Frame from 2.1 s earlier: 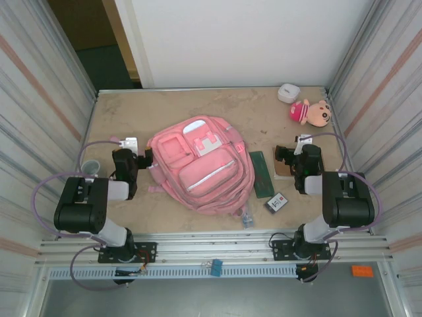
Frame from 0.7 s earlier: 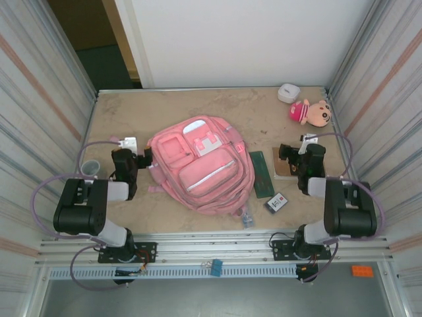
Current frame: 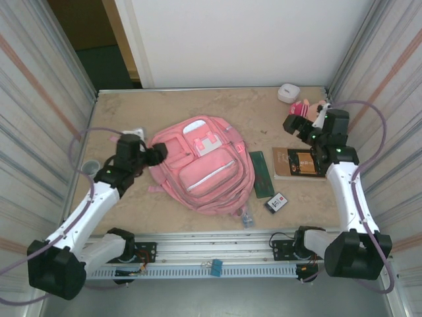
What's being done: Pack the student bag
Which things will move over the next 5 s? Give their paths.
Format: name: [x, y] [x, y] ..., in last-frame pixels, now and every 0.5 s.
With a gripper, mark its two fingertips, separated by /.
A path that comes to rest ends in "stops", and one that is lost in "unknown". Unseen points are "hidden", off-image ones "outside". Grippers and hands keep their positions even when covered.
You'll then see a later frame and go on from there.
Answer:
pink backpack: [201, 165] [201, 165] [191, 166] [187, 165] [186, 163] [185, 160] [185, 162] [185, 170] [185, 174] stops
robot's left gripper: [148, 150]/[163, 146] [175, 178]/[184, 176] [160, 170]/[170, 165] [174, 155]/[185, 164] [196, 170]/[202, 187] [198, 166]/[203, 176] [189, 162]/[189, 162] [182, 173]/[182, 174] [176, 175]/[176, 176] [174, 172]/[174, 173] [173, 170]/[174, 171]
robot's right gripper: [288, 119]/[308, 128] [245, 160]/[256, 163] [221, 184]/[230, 185] [221, 170]/[232, 171] [243, 173]/[253, 175] [247, 177]/[257, 178] [244, 177]/[258, 174] [236, 176]/[246, 169] [230, 179]/[237, 170] [229, 174]/[232, 167] [230, 170]/[230, 169]

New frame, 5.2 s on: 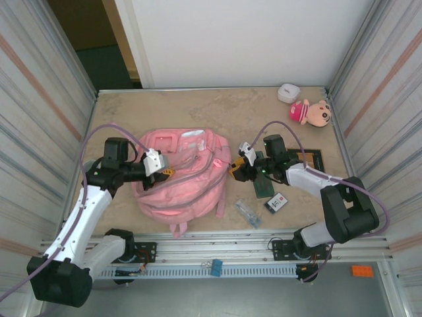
pink backpack: [183, 174] [182, 173] [182, 173] [182, 172] [182, 172] [181, 171] [182, 171] [183, 169] [184, 165] [183, 160] [181, 157]
robot's left gripper: [173, 169]/[173, 170] [172, 167]/[173, 168] [172, 168]/[172, 169] [172, 167]/[172, 167] [172, 166]/[172, 167] [172, 166]/[172, 167] [172, 166]/[172, 166] [171, 165]/[171, 165] [177, 160]/[177, 160] [186, 154]/[187, 154] [185, 150]/[186, 150]
robot's right gripper: [229, 171]/[232, 165] [229, 171]/[232, 164] [231, 165]/[231, 164] [228, 172]/[231, 165] [228, 166]/[229, 166] [228, 169]/[232, 163] [227, 165]/[230, 161] [229, 164]/[229, 164] [226, 173]/[226, 173] [215, 180]/[215, 180] [215, 169]/[216, 169]

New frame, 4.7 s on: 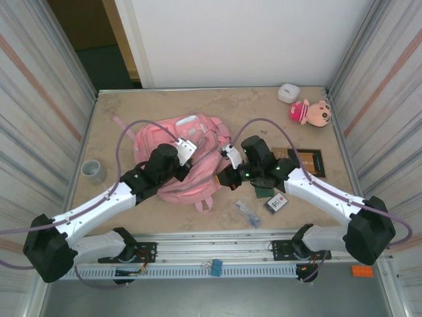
robot's left gripper: [187, 153]/[188, 154] [187, 148]/[187, 148] [191, 146]/[192, 146] [194, 152]/[195, 153] [194, 155]/[194, 155] [192, 154]/[192, 155] [192, 155]/[192, 156] [182, 165]/[189, 169] [189, 188]/[200, 190] [191, 187]/[200, 187] [192, 187]/[194, 186]
robot's right gripper: [215, 176]/[215, 176] [213, 172]/[214, 172] [201, 180]/[201, 180] [209, 163]/[220, 167] [211, 157]/[221, 166] [217, 160]/[227, 170] [208, 161]/[211, 164] [206, 158]/[207, 158] stops

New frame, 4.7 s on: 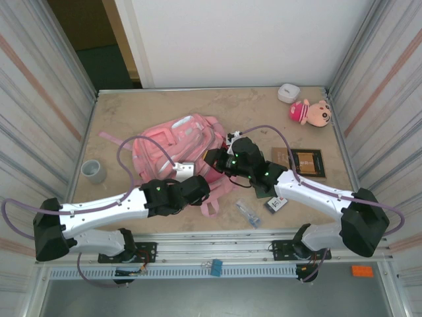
robot's left gripper: [193, 187]/[196, 187] [191, 187]/[199, 186] [193, 189]/[205, 189] [190, 189]/[203, 189] [193, 189]/[205, 188] [194, 185]/[195, 185] [196, 184]/[196, 184] [196, 188]/[196, 188] [186, 186]/[186, 186] [186, 189]/[191, 189] [187, 193]/[195, 193]

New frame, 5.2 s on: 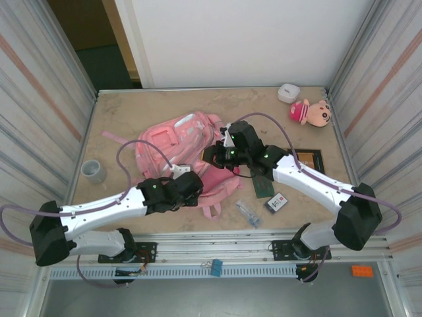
pink backpack: [187, 160] [187, 160] [188, 160] [188, 160] [188, 160] [189, 162] [194, 158] [201, 147] [197, 151] [189, 153] [197, 153]
robot's left gripper: [190, 192]/[193, 192] [190, 192]/[191, 192] [192, 194]/[195, 192] [192, 194]/[195, 193] [189, 192]/[191, 192] [190, 195]/[191, 194] [188, 194]/[197, 191] [180, 199]/[190, 196] [189, 177]/[197, 179] [203, 180]/[211, 183] [185, 191]/[190, 191]
robot's right gripper: [201, 156]/[201, 156] [203, 159]/[203, 159] [203, 161]/[203, 161] [203, 162]/[203, 162] [201, 162]/[202, 162] [209, 164]/[210, 165] [207, 152]/[207, 152] [204, 125]/[204, 125] [203, 126]/[203, 127] [196, 131]/[197, 132] [205, 116]/[206, 116]

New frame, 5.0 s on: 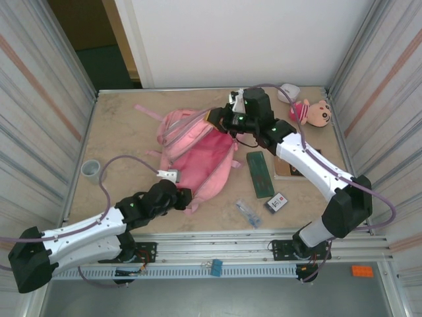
pink backpack: [197, 153] [198, 153] [204, 159] [209, 163] [212, 162] [212, 161] [214, 164] [211, 164] [198, 160] [182, 148] [175, 144]
robot's left gripper: [185, 191]/[190, 191] [179, 185]/[193, 186] [158, 176]/[174, 175] [172, 179]/[186, 185] [187, 185]/[192, 189] [179, 180]/[180, 181] [166, 176]/[167, 176] [154, 160]/[171, 161] [132, 150]/[152, 146] [127, 150]/[147, 145] [138, 163]/[155, 158]
robot's right gripper: [205, 115]/[206, 116] [207, 115]/[208, 116] [213, 120]/[213, 121] [215, 120]/[215, 120] [215, 120]/[215, 120] [215, 114]/[215, 114] [217, 116]/[217, 117] [216, 117]/[216, 117] [200, 116]/[200, 117] [187, 126]/[188, 127] [199, 153]/[211, 159]

